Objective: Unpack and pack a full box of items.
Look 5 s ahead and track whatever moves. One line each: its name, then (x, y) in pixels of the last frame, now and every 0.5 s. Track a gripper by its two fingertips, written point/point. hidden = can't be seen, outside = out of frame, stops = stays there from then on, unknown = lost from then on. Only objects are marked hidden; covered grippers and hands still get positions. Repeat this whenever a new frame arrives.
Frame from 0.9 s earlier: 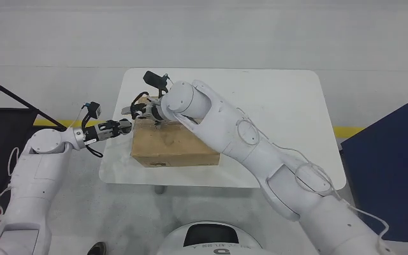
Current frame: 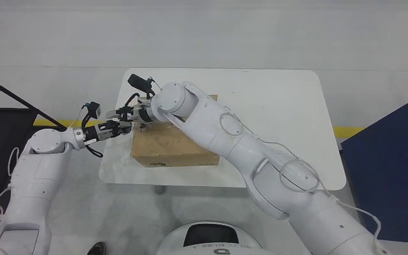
robot's left gripper: (132, 124)/(132, 124) (132, 124)/(132, 124) (132, 124)/(132, 124) (132, 124)/(132, 124) (132, 124)/(132, 124) (132, 124)/(132, 124) (132, 124)/(132, 124) (132, 124)/(132, 124) (132, 124)/(132, 124) (132, 124)/(133, 124) (129, 132)/(129, 117)
robot's right gripper: (105, 114)/(141, 125) (103, 110)/(138, 123) (116, 112)/(150, 127) (134, 108)/(164, 125) (142, 100)/(168, 118) (143, 103)/(165, 120) (143, 107)/(166, 124) (126, 106)/(153, 123) (133, 110)/(159, 128) (144, 107)/(167, 126) (154, 108)/(175, 127)

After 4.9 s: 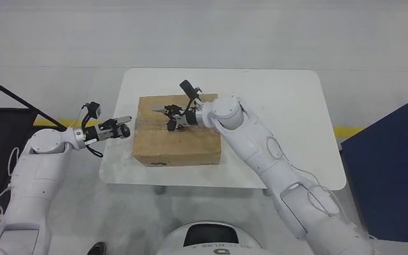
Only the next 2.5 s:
robot's right gripper: (152, 108)/(173, 127) (168, 104)/(185, 126) (188, 100)/(199, 125) (206, 94)/(211, 120) (243, 92)/(236, 117) (262, 93)/(250, 116)

